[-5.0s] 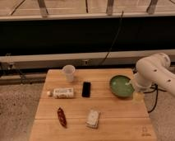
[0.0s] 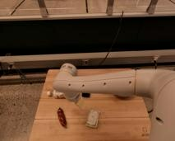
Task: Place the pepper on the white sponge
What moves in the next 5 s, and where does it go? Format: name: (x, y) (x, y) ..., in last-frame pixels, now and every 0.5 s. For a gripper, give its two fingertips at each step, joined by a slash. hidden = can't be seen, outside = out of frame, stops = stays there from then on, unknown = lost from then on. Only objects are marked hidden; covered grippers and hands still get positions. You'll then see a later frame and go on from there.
dark red chili pepper: (62, 117) (63, 117) (63, 117) (64, 117) (64, 117) (65, 117) (66, 117) (66, 116) (67, 116) stops
robot's right gripper: (82, 108)/(65, 97) (78, 110)/(61, 101) (75, 113)/(57, 107) (73, 116)/(54, 111) (72, 118)/(53, 114) (71, 118)/(53, 116) (71, 118)/(53, 116) (69, 118)/(54, 117) (64, 117)/(59, 117) (69, 112)/(68, 112) (75, 109)/(73, 109)

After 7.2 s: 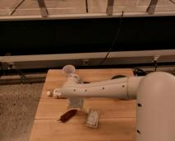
dark red chili pepper: (68, 116) (68, 116) (68, 116) (68, 117) (69, 117) (73, 117) (75, 115) (80, 113) (83, 113) (86, 114) (88, 114)
robot's right gripper: (85, 112)/(66, 110) (88, 112)/(69, 110) (82, 114)/(64, 113) (81, 116)/(63, 115) (75, 117)/(67, 116) (72, 116)/(71, 115) (73, 112)/(72, 112) (77, 110)/(76, 110) (83, 110)/(82, 110) (86, 111)/(85, 111) (89, 112)/(82, 110)

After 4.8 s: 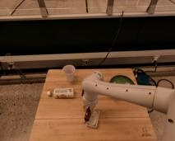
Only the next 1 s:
robot's right gripper: (87, 112)/(84, 111) (93, 113)/(79, 109) (96, 113)/(78, 108)

